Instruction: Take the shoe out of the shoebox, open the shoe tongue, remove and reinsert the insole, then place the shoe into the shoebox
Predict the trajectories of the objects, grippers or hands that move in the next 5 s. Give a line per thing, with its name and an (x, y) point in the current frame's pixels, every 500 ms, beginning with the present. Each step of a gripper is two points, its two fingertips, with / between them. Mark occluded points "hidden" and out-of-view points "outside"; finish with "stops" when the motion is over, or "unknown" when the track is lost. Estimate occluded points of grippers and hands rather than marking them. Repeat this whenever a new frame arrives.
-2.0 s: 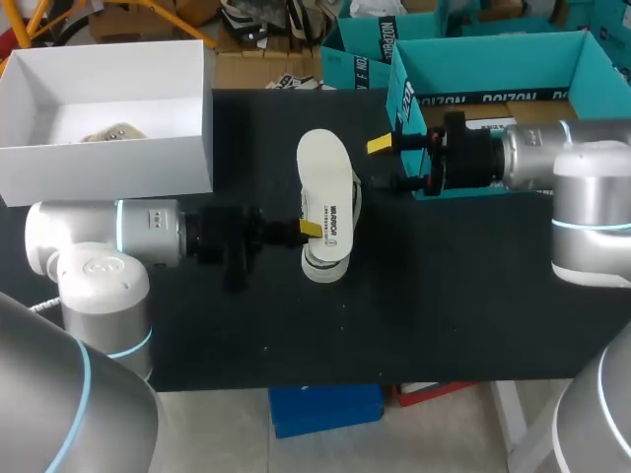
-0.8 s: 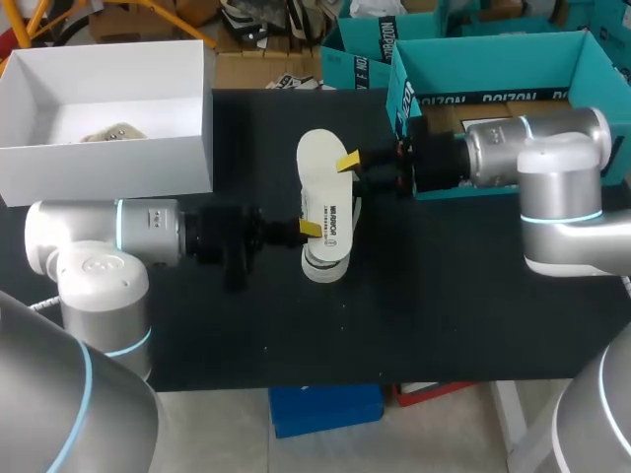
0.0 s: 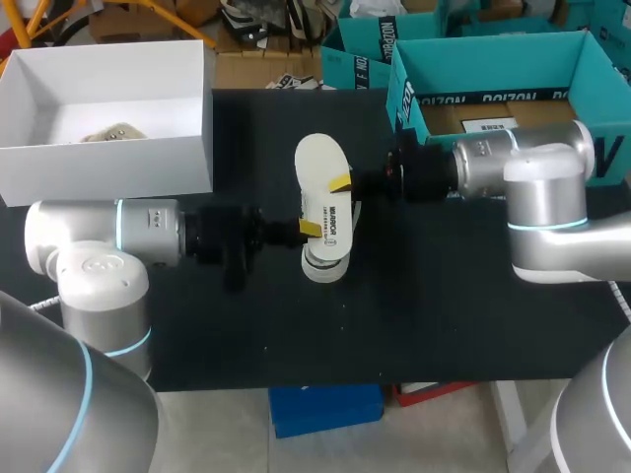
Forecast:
robot's left gripper: (320, 233)/(320, 234) (318, 220)/(311, 235) (324, 194)/(297, 228) (343, 183)/(307, 216) (367, 184)/(320, 208) (369, 185)/(314, 202) (370, 187)/(313, 199) (371, 191)/(314, 200) (363, 168)/(308, 177) (354, 141)/(302, 149) (350, 126)/(300, 133)

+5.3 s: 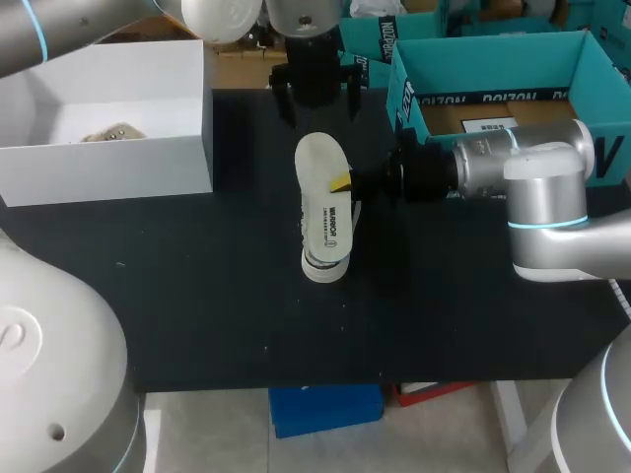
robot's left gripper: (350, 118)/(301, 125) (354, 123)/(304, 129) (355, 145)/(303, 151) (359, 167)/(305, 173) (361, 190)/(305, 196) (362, 194)/(306, 204) (334, 174)/(283, 193) (301, 174)/(264, 200) (301, 176)/(280, 211) (303, 186)/(286, 222) (297, 181)/(285, 219)

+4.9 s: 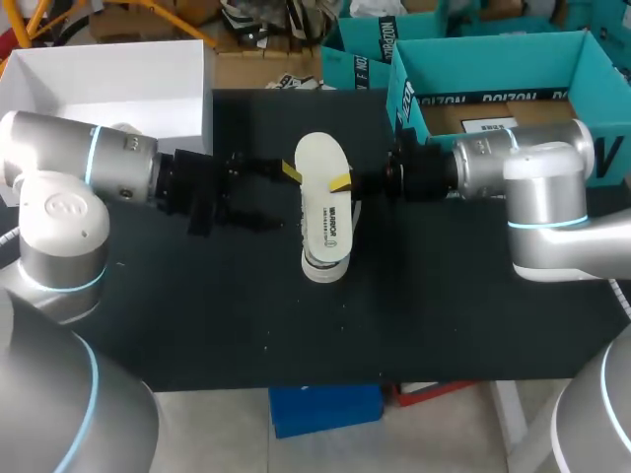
white insole with blue underside: (325, 196) (325, 196) (325, 196) (325, 196) (325, 197) (325, 200) (323, 217) (311, 235) (303, 239) (299, 259) (302, 264)
robot's left gripper: (300, 182)/(286, 220) (296, 182)/(291, 218) (302, 180)/(300, 206) (314, 176)/(312, 194) (321, 178)/(320, 189) (321, 186)/(321, 188) (320, 202)/(320, 204) (307, 223)/(306, 225) (303, 225)/(302, 227) (302, 245)/(301, 247) (308, 252)/(306, 255)
robot's right gripper: (328, 188)/(328, 190) (328, 188)/(328, 190) (328, 188)/(328, 190) (328, 188)/(328, 190) (328, 188)/(328, 190) (328, 184)/(329, 191) (344, 175)/(353, 203) (367, 187)/(383, 218) (390, 198)/(409, 230) (406, 204)/(430, 238) (408, 207)/(433, 241)

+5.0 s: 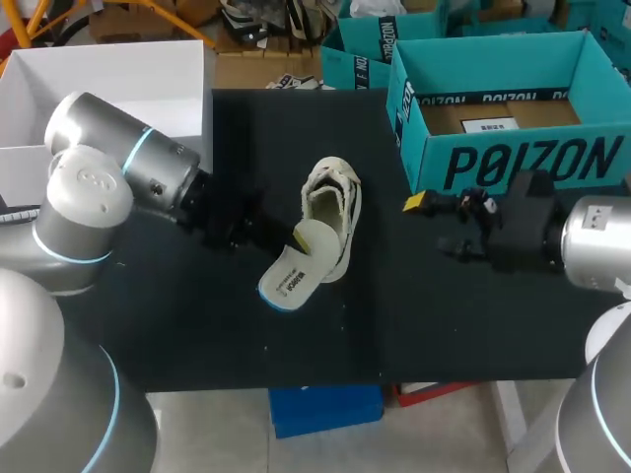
white insole with blue underside: (302, 264) (304, 261) (307, 257) (310, 253) (315, 248) (319, 242) (323, 239) (324, 237) (322, 237) (321, 234) (324, 229)
robot's left gripper: (308, 252)/(306, 255) (312, 252)/(310, 254) (312, 248)/(311, 250) (316, 240)/(315, 242) (321, 233)/(319, 235) (323, 229)/(321, 231) (328, 229)/(322, 236) (324, 241)/(318, 247) (317, 245)/(315, 247) (318, 244)/(316, 246) (321, 237)/(319, 239)

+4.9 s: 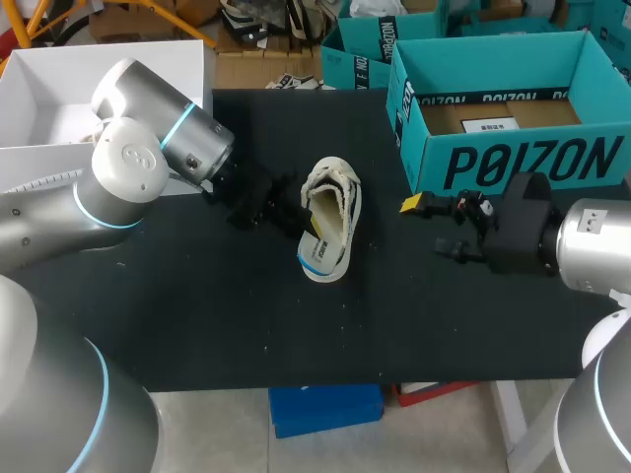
white insole with blue underside: (323, 230) (325, 227) (326, 225) (326, 225) (326, 224) (327, 222) (329, 218) stops
robot's left gripper: (321, 237)/(319, 239) (324, 232)/(322, 233) (329, 227)/(323, 232) (331, 231)/(319, 242) (322, 243)/(320, 246) (323, 239)/(320, 241) (326, 233)/(324, 235) (329, 225)/(326, 228) (338, 221)/(318, 241) (322, 243)/(320, 245) (321, 241)/(321, 242)

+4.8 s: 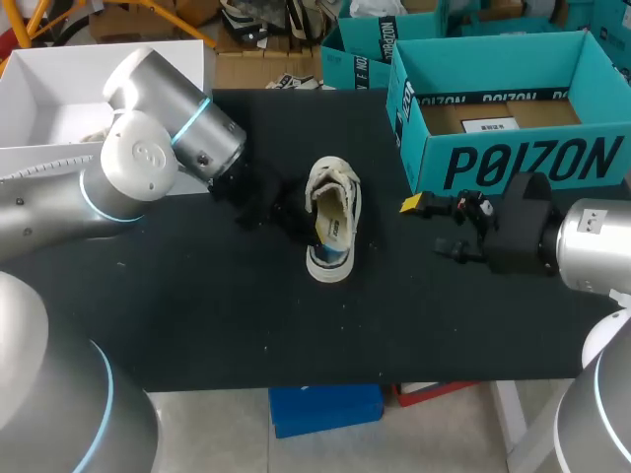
robot's left gripper: (323, 243)/(322, 243) (324, 240)/(323, 241) (325, 220)/(309, 234) (304, 239)/(304, 239) (308, 244)/(308, 244) (317, 252)/(317, 252) (318, 242)/(318, 242) (326, 243)/(326, 243) (326, 252)/(326, 252) (327, 258)/(327, 258) (332, 252)/(332, 252)

